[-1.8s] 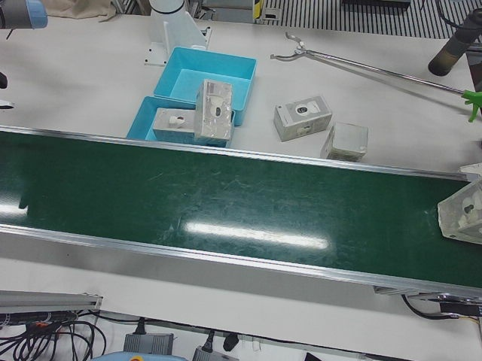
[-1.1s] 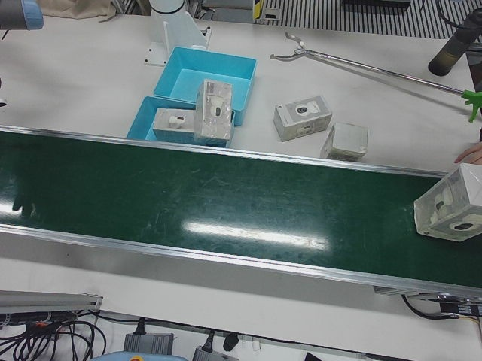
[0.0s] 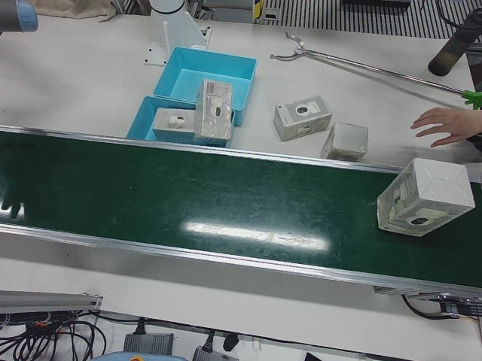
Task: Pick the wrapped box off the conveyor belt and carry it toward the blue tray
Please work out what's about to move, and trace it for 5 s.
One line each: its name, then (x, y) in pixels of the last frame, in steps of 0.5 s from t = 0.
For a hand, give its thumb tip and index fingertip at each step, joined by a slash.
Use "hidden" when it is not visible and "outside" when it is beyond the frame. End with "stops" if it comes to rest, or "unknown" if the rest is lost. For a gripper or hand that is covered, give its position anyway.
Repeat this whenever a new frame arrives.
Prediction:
plastic-wrapped white box: (425, 197) (405, 195) (387, 193) (368, 191) (350, 189) (333, 187) (315, 185) (295, 183) (276, 181) (257, 179) (238, 177)
plastic-wrapped white box: (345, 143) (345, 143) (389, 123) (435, 103) hidden hidden hidden hidden (478, 113) stops
human hand: (431, 146)/(415, 135) (383, 156)/(370, 131) (414, 138)/(400, 103) (456, 117)/(440, 76) outside outside outside outside (477, 96)/(459, 93) (478, 94)/(462, 93) (479, 91)/(469, 93)

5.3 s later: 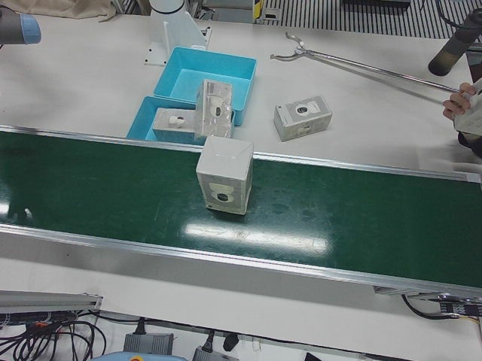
plastic-wrapped white box: (225, 176) (208, 174) (191, 172) (175, 170) (158, 168) (140, 166) (123, 164) (107, 162) (92, 161) (76, 159) (60, 157)

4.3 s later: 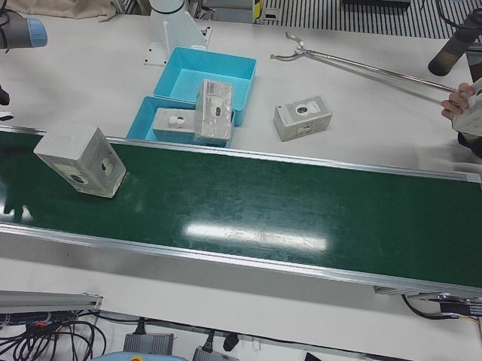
plastic-wrapped white box: (81, 159) (66, 158) (50, 156) (35, 154) (20, 152) (20, 147) (24, 141) (37, 130) (99, 97) (138, 87) (171, 79)
plastic-wrapped white box: (478, 108) (478, 108) (478, 108) (478, 108) (478, 108) hidden hidden hidden hidden hidden (477, 216)
white five-fingered robot hand: (13, 115)/(0, 154) (12, 113)/(0, 155) (10, 111)/(0, 155) (9, 108)/(0, 156) outside outside outside (17, 113)/(21, 140) (78, 90)/(99, 104) (116, 80)/(144, 98) (148, 71)/(182, 95)

